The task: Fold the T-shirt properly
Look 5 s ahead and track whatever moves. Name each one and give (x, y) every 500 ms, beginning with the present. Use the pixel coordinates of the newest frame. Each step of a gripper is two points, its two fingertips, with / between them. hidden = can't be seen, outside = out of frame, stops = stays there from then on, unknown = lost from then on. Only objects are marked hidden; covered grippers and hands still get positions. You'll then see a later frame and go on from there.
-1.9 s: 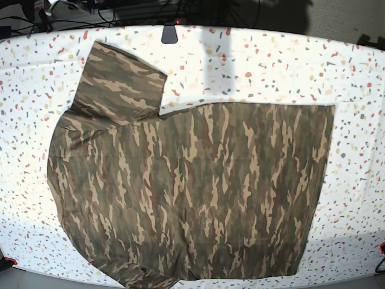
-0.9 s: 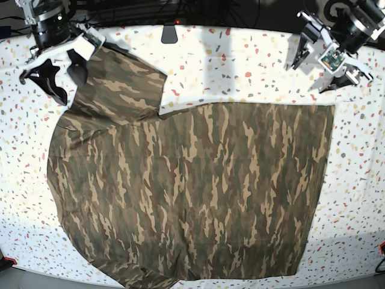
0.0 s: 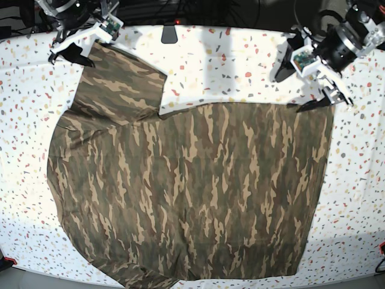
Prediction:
robot's left gripper: (299, 108)/(282, 81) (295, 106)/(278, 79) (295, 106)/(278, 79) (295, 106)/(278, 79) (295, 106)/(278, 79) (295, 106)/(278, 79) (319, 119)/(305, 94) (330, 120)/(323, 96) (324, 119)/(320, 98) (333, 119)/(327, 99) (321, 124)/(315, 104)
robot's right gripper: (119, 36)/(102, 62) (111, 37)/(97, 62) (111, 38)/(98, 63) (109, 45)/(102, 58) (108, 48)/(103, 60) (108, 49)/(108, 50) (113, 44)/(112, 45) stops

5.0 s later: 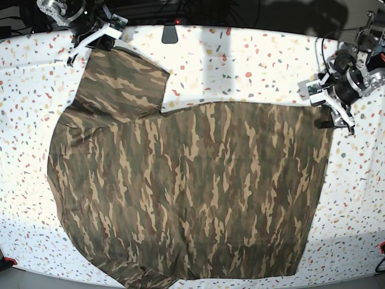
camouflage T-shirt: (182, 177) (182, 177) (182, 178) (182, 178) (182, 179) (183, 180) (183, 182) (184, 184) (184, 186) (184, 187) (184, 190)
robot's left gripper: (321, 125)/(316, 104) (327, 125)/(323, 105) (322, 122)/(321, 104) (323, 111)/(323, 111) (323, 111)/(323, 111) (326, 118)/(326, 118) (324, 125)/(324, 125) (325, 131)/(325, 131) (306, 140)/(306, 140) (297, 141)/(297, 141) (302, 141)/(302, 141)
robot's right gripper: (113, 44)/(112, 45) (113, 44)/(112, 45) (113, 44)/(112, 45) (113, 44)/(112, 45) (105, 54)/(105, 55) (106, 70)/(105, 71) (108, 86)/(107, 87) (106, 107)/(106, 107) (110, 126)/(109, 127) (107, 136)/(106, 136) (105, 148)/(104, 149)

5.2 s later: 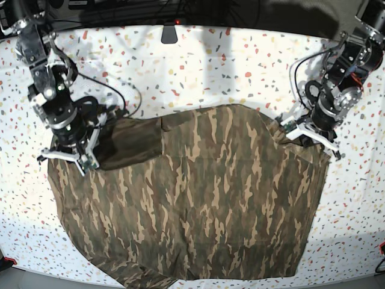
camouflage T-shirt: (184, 191) (183, 200) (184, 206) (185, 211) stops
robot's left gripper: (307, 145)/(307, 145) (317, 184)/(317, 184) (319, 189)/(319, 189) (323, 191)/(323, 190) (323, 189)/(323, 189) (321, 195)/(320, 194) (327, 191)/(318, 185) (320, 194)/(310, 188) (319, 186)/(309, 181) (302, 190)/(291, 184) (315, 203)/(296, 190)
robot's right gripper: (102, 166)/(101, 166) (113, 203)/(112, 203) (107, 228)/(106, 229) (120, 229)/(120, 229) (146, 225)/(145, 225) (137, 229)/(136, 229) (137, 229)/(136, 229) (142, 233)/(139, 235) (138, 237)/(117, 247) (108, 235)/(86, 239) (101, 236)/(79, 239)

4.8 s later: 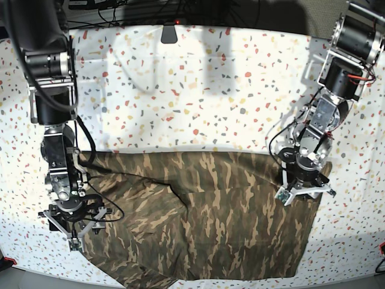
robot's left gripper: (305, 197)/(295, 189) (331, 209)/(310, 200) (328, 220)/(305, 214) (328, 209)/(306, 202) (294, 203)/(271, 198) (300, 190)/(279, 189) (300, 188)/(279, 187) (299, 187)/(278, 185) (296, 172)/(274, 168) (295, 165)/(274, 161) (295, 160)/(274, 156)
robot's right gripper: (99, 237)/(76, 239) (102, 236)/(79, 239) (108, 234)/(85, 236) (111, 229)/(89, 232) (124, 214)/(104, 219) (115, 206)/(95, 210) (111, 208)/(92, 212) (110, 211)/(91, 215) (115, 183)/(97, 186) (119, 178)/(102, 181) (124, 165)/(106, 170)

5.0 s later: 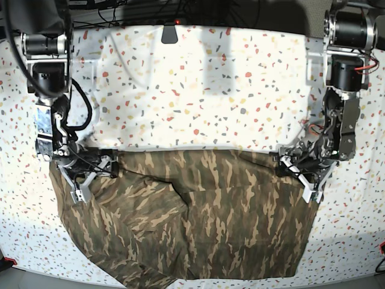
robot's left gripper: (295, 160)/(274, 156) (294, 150)/(272, 145) (297, 169)/(275, 163) (303, 174)/(281, 166) (297, 170)/(275, 165) (294, 193)/(271, 189) (297, 175)/(276, 171) (295, 172)/(274, 168) (295, 171)/(274, 167) (294, 168)/(273, 164) (295, 155)/(273, 150)
robot's right gripper: (124, 165)/(106, 170) (118, 156)/(101, 162) (117, 155)/(100, 161) (118, 156)/(100, 161) (118, 160)/(100, 165) (118, 160)/(100, 165) (118, 161)/(100, 166) (118, 160)/(100, 165) (119, 160)/(102, 165) (121, 155)/(104, 160) (125, 141)/(107, 148)

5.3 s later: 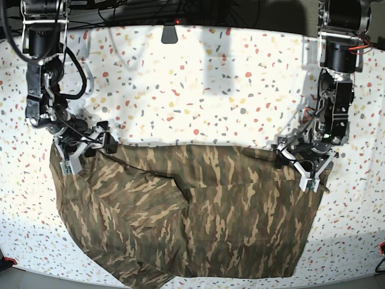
robot's left gripper: (295, 155)/(273, 149) (295, 153)/(273, 148) (290, 173)/(268, 169) (291, 198)/(268, 193) (292, 216)/(268, 211) (290, 201)/(268, 198) (289, 192)/(267, 189) (286, 183)/(264, 181) (282, 169)/(260, 166) (282, 169)/(260, 165) (280, 161)/(258, 157)
robot's right gripper: (119, 137)/(101, 142) (118, 135)/(101, 140) (118, 144)/(101, 149) (118, 144)/(101, 149) (114, 178)/(96, 183) (117, 183)/(98, 188) (129, 170)/(111, 174) (129, 165)/(111, 169) (117, 142)/(100, 148) (115, 177)/(96, 183) (121, 145)/(104, 151)

